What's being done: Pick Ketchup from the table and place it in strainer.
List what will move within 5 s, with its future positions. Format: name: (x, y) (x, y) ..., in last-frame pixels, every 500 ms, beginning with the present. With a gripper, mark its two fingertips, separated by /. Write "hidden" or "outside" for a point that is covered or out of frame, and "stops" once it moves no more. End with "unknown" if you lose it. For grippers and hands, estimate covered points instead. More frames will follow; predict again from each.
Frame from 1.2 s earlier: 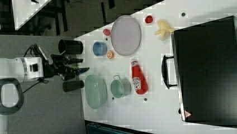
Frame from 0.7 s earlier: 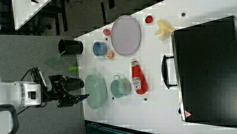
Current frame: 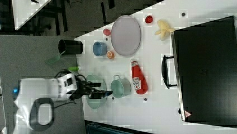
red ketchup bottle: (139, 78) (139, 78) (139, 78) (139, 78) (138, 76) (133, 77) (117, 81) (96, 85) (75, 89) (84, 91) (94, 92)
robot gripper: (113, 92)/(101, 85) (123, 88)/(113, 83) (134, 83)/(124, 81) (143, 79)/(135, 79) (143, 77)/(135, 77) (138, 76)/(131, 77) (122, 80)/(115, 80) (101, 85)/(94, 85) (80, 90)/(74, 90) (87, 93)/(82, 92) (95, 96)/(90, 95)

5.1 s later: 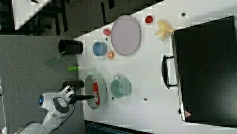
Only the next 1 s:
robot gripper: (96, 97)/(92, 96) (86, 82)/(79, 79) (78, 70)/(69, 67)

